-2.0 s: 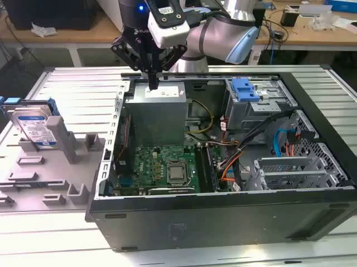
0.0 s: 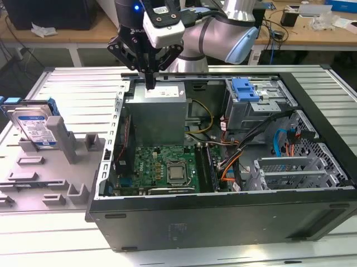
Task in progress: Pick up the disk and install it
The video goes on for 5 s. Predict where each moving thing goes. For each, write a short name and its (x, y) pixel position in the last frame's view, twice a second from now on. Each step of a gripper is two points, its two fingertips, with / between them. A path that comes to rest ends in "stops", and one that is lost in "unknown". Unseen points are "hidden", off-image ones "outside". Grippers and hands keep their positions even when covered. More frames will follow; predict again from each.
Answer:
gripper: (149, 86)/(149, 86) (139, 85)/(139, 85) (130, 84)/(130, 84) (120, 83)/(120, 83) (111, 82)/(110, 82) (101, 81)/(100, 81) (92, 79)/(91, 79) (83, 78)/(83, 78) (74, 76)/(74, 76) (66, 76)/(65, 76) (54, 76)/(54, 76)

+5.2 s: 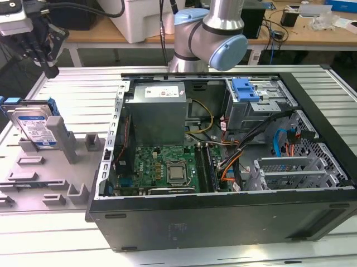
gripper: (51, 76)/(50, 76) (47, 76)/(47, 76) (37, 75)/(37, 75) (30, 74)/(29, 74) (27, 73)/(27, 73) (23, 71)/(23, 71) (9, 72)/(8, 72) stops

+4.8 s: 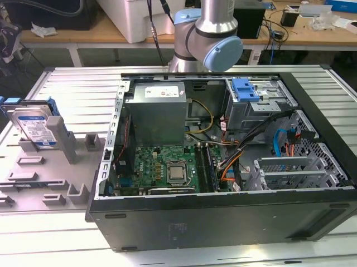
gripper: (8, 72)/(7, 72) (8, 72)/(7, 72) (7, 73)/(7, 73) (6, 73)/(6, 73) (6, 74)/(6, 74) (6, 74)/(6, 74) (6, 75)/(6, 75) (6, 75)/(5, 75) (6, 75)/(5, 75) (7, 75)/(3, 76) (11, 73)/outside

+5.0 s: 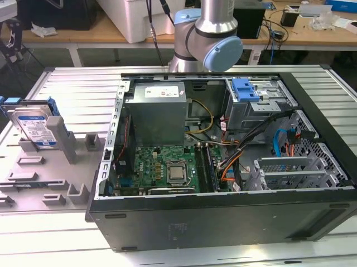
gripper: (11, 73)/outside (11, 73)/outside (16, 69)/outside (17, 68)/outside (16, 68)/outside (14, 68)/outside (13, 69)/outside (11, 71)/outside stops

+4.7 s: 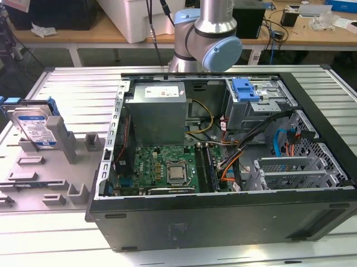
gripper: (10, 72)/outside (10, 72)/outside (10, 72)/outside (9, 74)/outside (9, 75)/outside (9, 76)/outside (10, 77)/outside (10, 78)/outside (11, 79)/outside (12, 81)/outside (12, 83)/outside

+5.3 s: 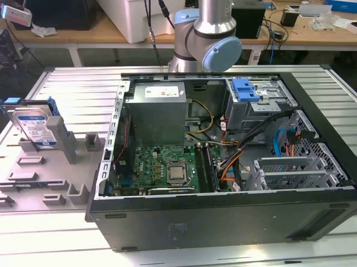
gripper: (12, 83)/outside (12, 85)/outside (12, 87)/outside (13, 89)/outside (14, 90)/outside (14, 92)/(1, 109) (15, 94)/(1, 111) (16, 96)/(3, 113) (18, 96)/(5, 113) (19, 98)/(6, 115) (20, 100)/(7, 117)

